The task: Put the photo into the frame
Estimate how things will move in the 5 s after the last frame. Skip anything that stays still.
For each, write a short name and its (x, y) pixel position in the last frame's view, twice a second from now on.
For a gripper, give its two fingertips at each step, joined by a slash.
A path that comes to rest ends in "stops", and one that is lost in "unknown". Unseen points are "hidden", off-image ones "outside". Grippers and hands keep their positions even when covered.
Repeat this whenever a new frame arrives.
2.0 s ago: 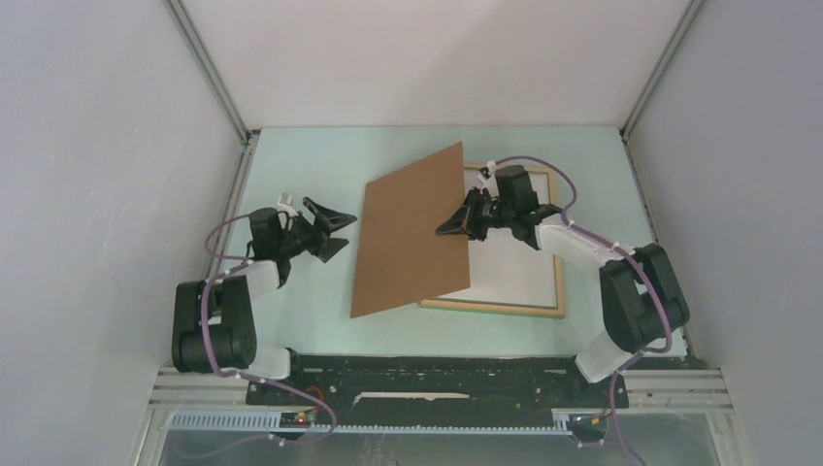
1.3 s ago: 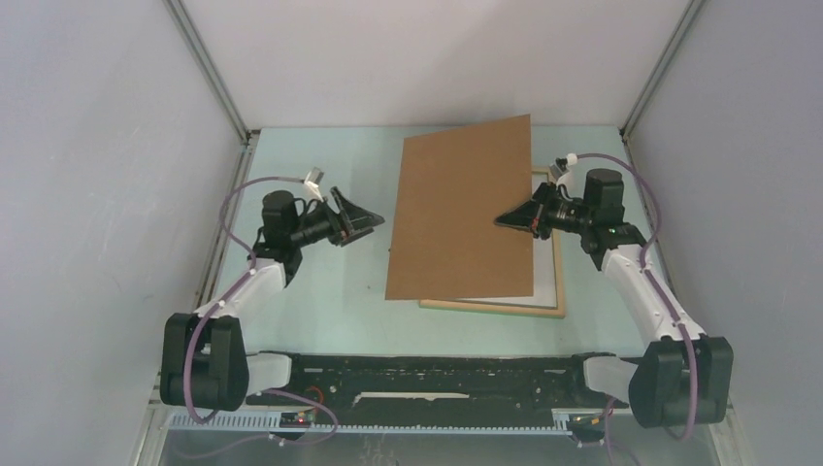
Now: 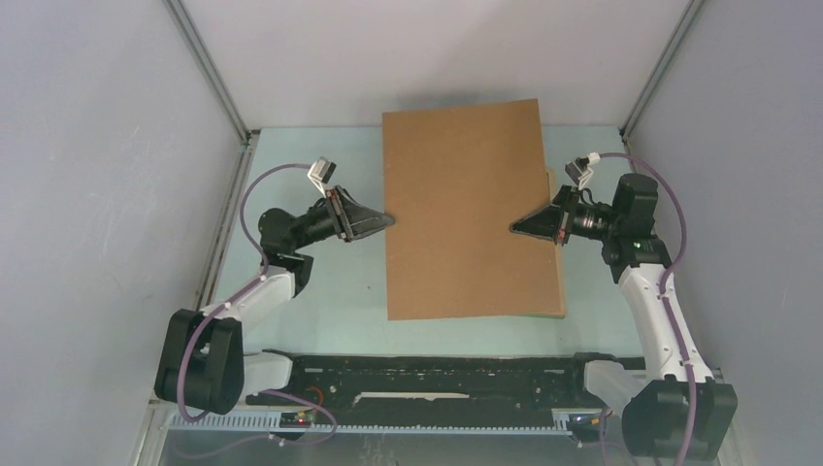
brown backing board: (467, 210) (465, 217) (463, 223) (464, 220) (463, 215) (458, 211) (451, 212) (439, 213) (420, 219) (408, 226) (398, 232)
robot's left gripper: (396, 219)/(394, 219) (399, 224)/(399, 223) (392, 226)/(393, 225) (393, 225)/(394, 222) (394, 222)/(393, 209) (396, 229)/(393, 220) (394, 228)/(394, 228) (388, 224)/(388, 224) (385, 222)/(385, 222) (379, 228)/(379, 228) (370, 235)/(370, 235)
robot's right gripper: (510, 227)/(510, 227) (510, 230)/(510, 230) (508, 234)/(510, 236) (508, 234)/(508, 234) (507, 229)/(507, 229) (505, 222)/(505, 222) (498, 226)/(498, 226) (497, 236)/(506, 246) (508, 239)/(533, 246) (418, 301)/(443, 277) (382, 308)/(403, 283)

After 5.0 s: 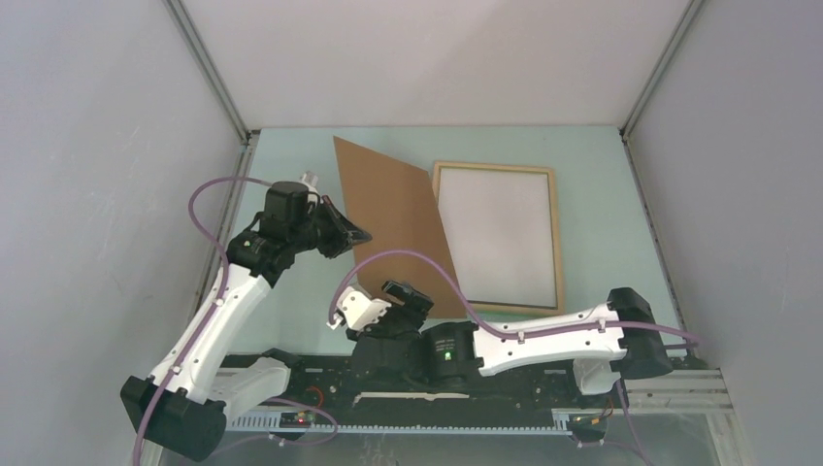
brown backing board: (397, 233) (391, 230) (389, 230) (389, 231) (405, 228) (445, 217) (485, 206) (491, 215) (485, 214) (475, 209) (469, 205)
robot's left gripper: (370, 236)/(370, 236) (365, 228)/(365, 228) (364, 228)/(364, 228) (364, 233)/(364, 233) (365, 225)/(372, 216) (336, 193)/(360, 181) (306, 186)/(338, 183) (349, 206)/(379, 202) (376, 234)/(399, 223) (398, 239)/(402, 221) (405, 239)/(404, 220)
robot's right gripper: (382, 309)/(403, 283) (374, 319)/(402, 292) (363, 311)/(380, 293) (379, 284)/(383, 280) (387, 269)/(387, 269) (417, 234)/(417, 234) (520, 223)/(520, 223) (535, 236)/(535, 236) (548, 240)/(548, 240) (537, 243)/(537, 243) (536, 237)/(536, 237)

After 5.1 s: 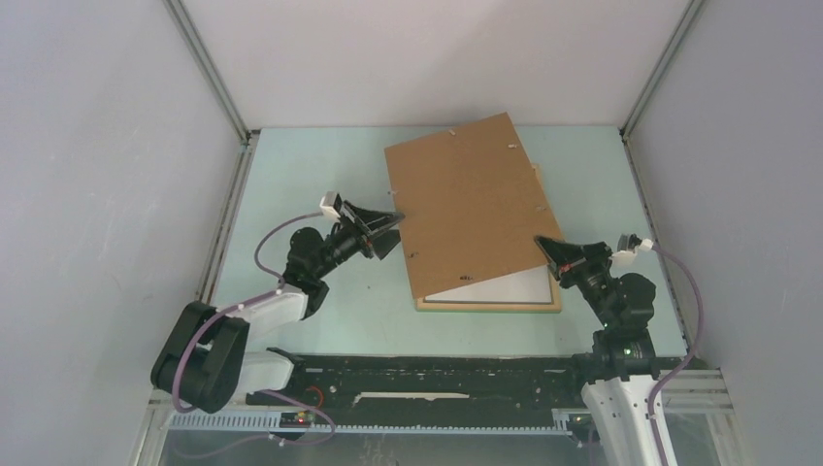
brown backing board: (468, 203) (468, 195) (471, 189) (473, 190) (463, 203) (454, 215) (461, 224) (471, 231) (479, 228) stops
robot's left gripper: (407, 229)/(403, 215) (409, 215)/(407, 211) (414, 210)/(414, 209) (419, 210)/(419, 210) (410, 210)/(410, 210) (408, 218)/(408, 218) (419, 224)/(419, 224) (432, 229)/(432, 229) (440, 223)/(440, 223) stops
robot's right gripper: (537, 237)/(537, 237) (540, 232)/(540, 232) (541, 233)/(541, 233) (539, 236)/(539, 236) (523, 260)/(529, 270) (540, 253)/(553, 270) (556, 240)/(565, 260) (552, 242)/(558, 256) (549, 242)/(553, 253) stops

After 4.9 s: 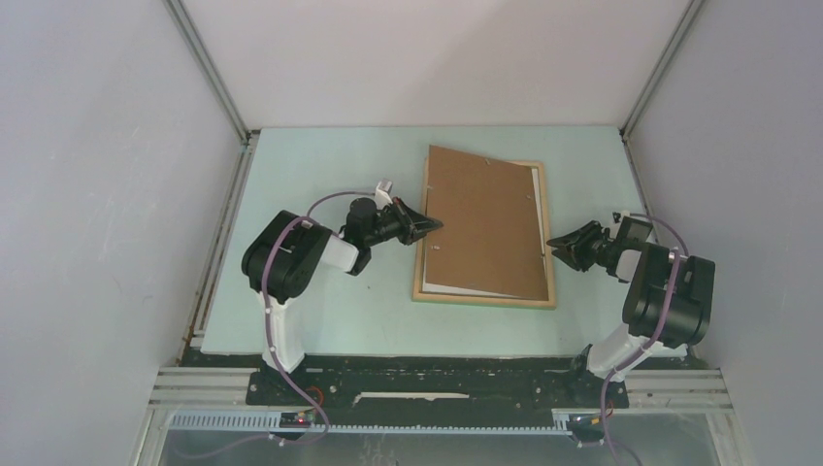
robot's right gripper: (548, 241)/(552, 249) (538, 238)/(550, 252) (525, 242)/(535, 255) (524, 242)/(532, 255) (523, 239)/(530, 248) (528, 241)/(534, 248) (546, 239)/(555, 248) (547, 233)/(552, 239) (546, 232)/(549, 236) stops

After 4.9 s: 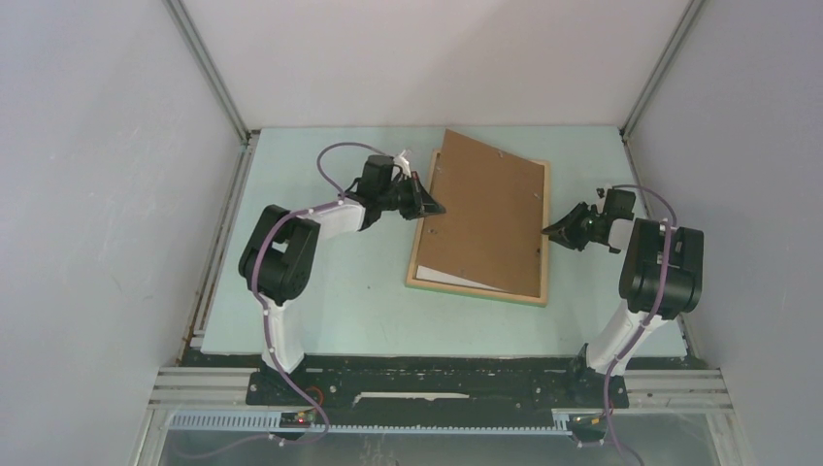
brown backing board: (486, 214) (485, 216) (476, 228) stops
robot's left gripper: (445, 212)/(445, 212) (441, 217)/(441, 217) (419, 235)/(437, 234) (404, 222)/(435, 222) (392, 248)/(422, 245) (391, 247)/(418, 243) (399, 265)/(423, 250) (397, 264)/(417, 243) stops
robot's right gripper: (543, 231)/(546, 234) (543, 231)/(546, 234) (540, 230)/(541, 232) (537, 231)/(538, 233) (533, 229)/(538, 235) (522, 223)/(537, 236) (527, 248)/(544, 259) stops

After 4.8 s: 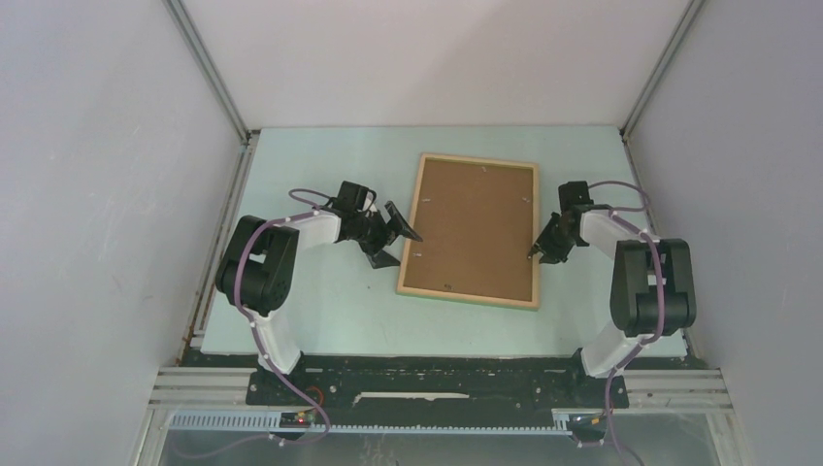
brown backing board: (473, 229) (475, 230) (475, 230) (475, 230) (474, 230) (473, 230) (470, 233) (461, 240) (455, 245) (455, 245) (455, 231)
light wooden picture frame: (473, 229) (475, 230) (475, 230) (475, 230) (474, 230) (473, 230) (470, 233) (461, 240) (455, 245) (455, 245) (455, 231)
robot's left gripper: (401, 262)/(420, 240) (401, 267)/(420, 243) (402, 266)/(420, 243) (400, 268)/(419, 245) (400, 272)/(419, 248) (399, 271)/(418, 247) (402, 286)/(420, 262) (415, 321)/(438, 304) (387, 269)/(410, 250) (398, 274)/(419, 254) (398, 266)/(417, 245)
robot's right gripper: (533, 255)/(538, 259) (530, 248)/(544, 257) (533, 255)/(539, 259) (532, 254)/(541, 259) (535, 254)/(539, 256) (535, 255)/(535, 255) (516, 243)/(539, 253) (501, 233)/(524, 240) (514, 240)/(535, 243) (513, 242)/(530, 245) (520, 240)/(520, 240)

